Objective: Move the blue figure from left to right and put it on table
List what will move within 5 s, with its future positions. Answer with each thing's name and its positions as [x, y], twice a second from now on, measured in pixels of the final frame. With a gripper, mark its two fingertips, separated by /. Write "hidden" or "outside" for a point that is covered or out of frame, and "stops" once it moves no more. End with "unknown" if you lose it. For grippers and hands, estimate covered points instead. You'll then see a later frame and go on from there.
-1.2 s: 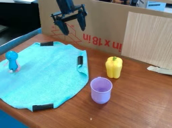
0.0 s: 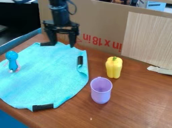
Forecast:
blue toy figure: [12, 62] [12, 62] [11, 62] [10, 62] [10, 62] [10, 62] [10, 62] [12, 61] [13, 61] [19, 63] [51, 69]
turquoise cloth with black tape: [41, 76] [41, 76] [41, 76] [41, 76] [41, 76] [41, 76] [41, 76] [41, 76] [41, 76] [44, 77] [58, 82]
black robot gripper: [54, 45]/[72, 47] [26, 53]/[45, 52] [10, 54]/[27, 50] [2, 54]/[18, 49] [1, 53]/[20, 50] [3, 54]/[25, 53] [3, 56]/[24, 55] [2, 59]/[23, 58] [3, 60]/[21, 60] [11, 62]/[26, 62] [41, 68]/[56, 69]

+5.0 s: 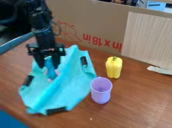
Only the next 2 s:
blue toy figure: [51, 69] [75, 86] [99, 102] [101, 105] [104, 110]
turquoise cloth with black tape: [58, 82] [64, 83] [71, 85] stops
black robot gripper: [41, 68]/[56, 69] [65, 83]/[81, 89] [89, 98]/[107, 108] [91, 100]/[109, 111] [93, 105]/[111, 115]

